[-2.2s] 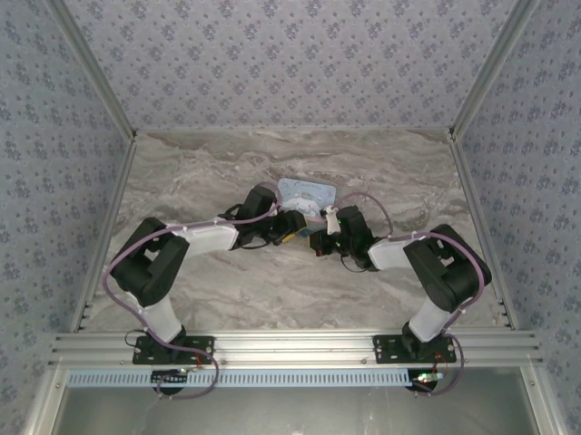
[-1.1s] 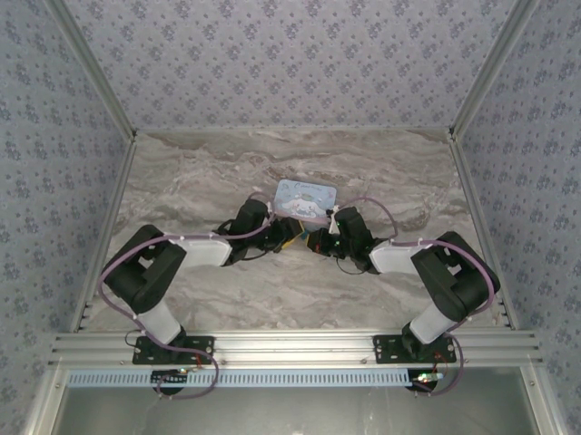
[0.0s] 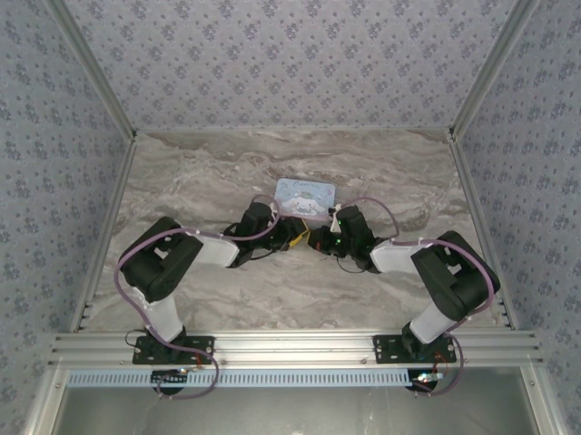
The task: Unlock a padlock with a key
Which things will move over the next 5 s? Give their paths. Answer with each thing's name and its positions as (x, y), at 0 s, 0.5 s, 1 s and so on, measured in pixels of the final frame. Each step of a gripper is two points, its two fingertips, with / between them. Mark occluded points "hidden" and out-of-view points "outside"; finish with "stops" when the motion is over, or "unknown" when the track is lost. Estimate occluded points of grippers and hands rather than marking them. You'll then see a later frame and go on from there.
robot's right gripper: (307, 238)/(307, 238) (307, 239)/(307, 239) (307, 239)/(307, 239) (307, 237)/(307, 237) (306, 237)/(307, 237) (305, 238)/(306, 238) (305, 238)/(305, 238) (305, 238)/(305, 238) (306, 237)/(306, 237) (306, 234)/(311, 236) (320, 229)/(333, 230)

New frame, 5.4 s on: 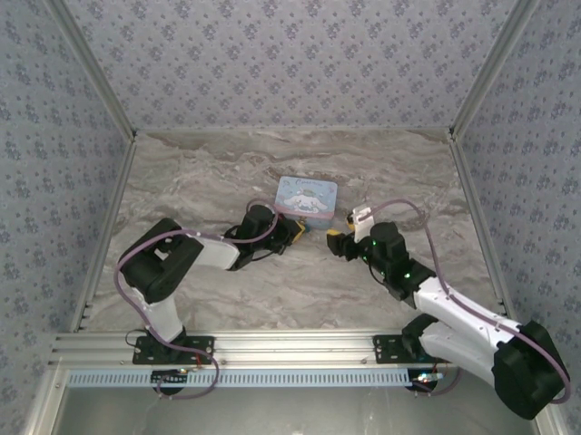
robot's left gripper: (304, 226)/(304, 226) (306, 225)/(306, 225) (306, 224)/(306, 224) (306, 224)/(306, 224) (307, 223)/(307, 223) (307, 221)/(307, 221) (306, 218)/(306, 218) (306, 218)/(306, 218) (300, 228)/(305, 217) (262, 219)/(277, 205) (259, 193)/(281, 186)
robot's right gripper: (329, 230)/(347, 221) (320, 246)/(332, 228) (317, 243)/(324, 227) (312, 233)/(316, 222) (312, 231)/(314, 225) (312, 227)/(312, 226) (311, 225)/(311, 224) (311, 225)/(311, 225) (312, 232)/(312, 232) stops

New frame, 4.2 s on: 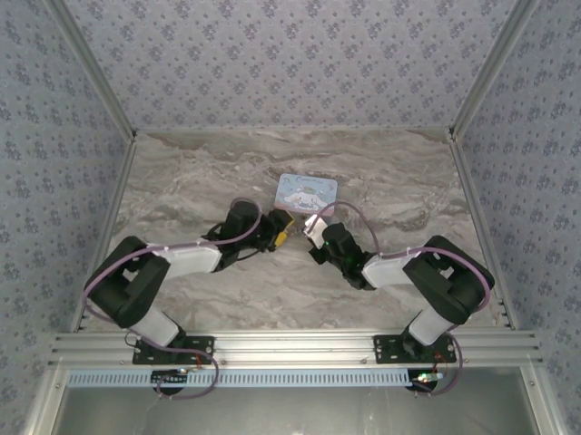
small blue padlock: (307, 223) (308, 224) (309, 225) (310, 225) (315, 229) (322, 232) (325, 231) (323, 233) stops
small silver key: hidden hidden hidden (315, 234) (319, 237) (327, 240) (330, 239) (328, 240) (327, 240) (325, 241) (323, 242)
robot's left gripper: (287, 230)/(294, 216) (261, 205)/(282, 196) (265, 195)/(286, 188) (271, 197)/(288, 191) (271, 207)/(287, 200) (276, 218)/(291, 211) stops
robot's right gripper: (312, 233)/(313, 232) (312, 233)/(312, 233) (312, 235)/(313, 234) (313, 235)/(313, 234) (318, 239)/(318, 239) (327, 241)/(327, 241) (329, 241)/(329, 241) (335, 238)/(342, 237) (326, 223)/(336, 222) (315, 227)/(324, 226) (310, 231)/(319, 229)

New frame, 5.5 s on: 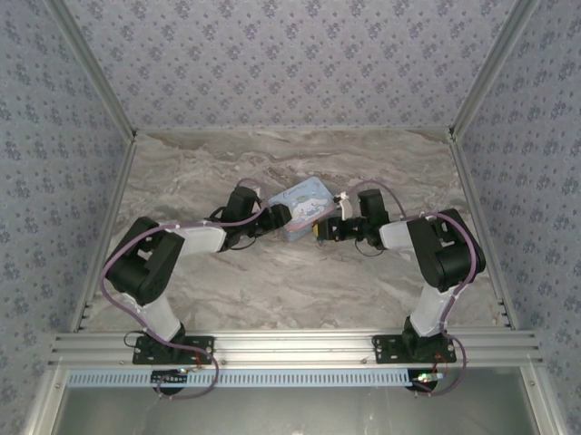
small silver key: (320, 244) (314, 243) (308, 241) (305, 239) (305, 239) (307, 240) stops

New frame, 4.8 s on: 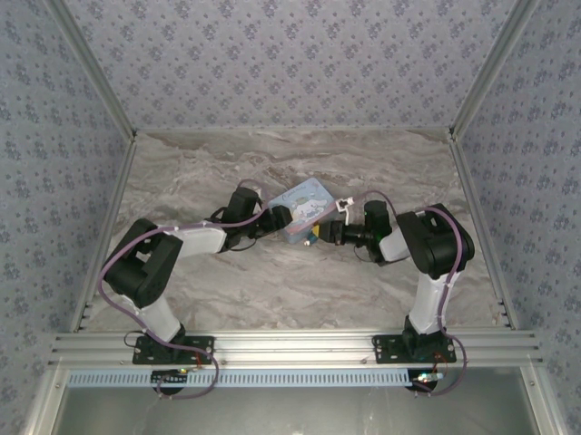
small blue padlock: (312, 237) (314, 238) (314, 238) (317, 235) (324, 231) (331, 226) (339, 235) (347, 253) (348, 268) (342, 273) (338, 272)
small silver key: (307, 243) (309, 245) (310, 246) (313, 244) (320, 240) (327, 235) (335, 245) (344, 263) (345, 278) (340, 283) (339, 282)
robot's left gripper: (275, 222)/(291, 215) (274, 222)/(290, 215) (273, 222)/(290, 215) (273, 222)/(289, 215) (273, 223)/(291, 215) (271, 223)/(290, 215) (261, 217)/(279, 209) (235, 202)/(262, 194) (207, 192)/(237, 188) (203, 198)/(234, 194) (201, 200)/(233, 195)
robot's right gripper: (313, 228)/(316, 228) (315, 230)/(317, 229) (316, 230)/(317, 230) (321, 228)/(321, 228) (326, 223)/(326, 224) (336, 216)/(336, 216) (347, 225)/(347, 225) (353, 243)/(353, 243) (350, 260)/(350, 260) (342, 265)/(342, 265) (336, 265)/(336, 265)

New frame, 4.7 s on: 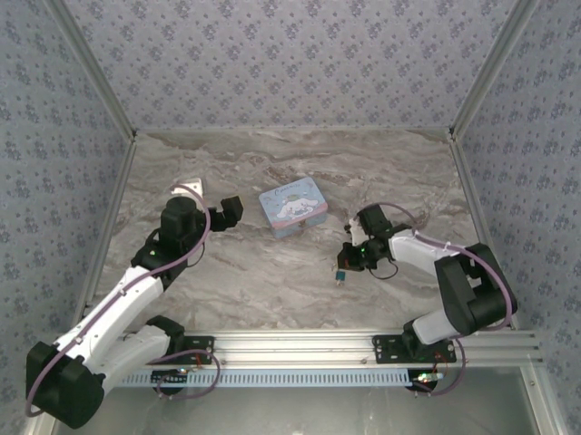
robot's left gripper: (202, 199)/(233, 195) (202, 201)/(233, 197) (201, 201)/(232, 197) (201, 203)/(232, 199) (199, 201)/(230, 197) (181, 191)/(215, 186) (173, 192)/(208, 187) (174, 194)/(209, 189) (174, 195)/(209, 190) (169, 197)/(205, 192) (150, 206)/(185, 198)
robot's right gripper: (338, 265)/(339, 265) (335, 265)/(336, 265) (334, 262)/(336, 263) (334, 252)/(342, 253) (361, 220)/(375, 223) (396, 207)/(422, 216) (415, 216)/(445, 227) (407, 223)/(439, 232) (389, 215)/(421, 215) (387, 202)/(418, 202) (387, 205)/(418, 205)

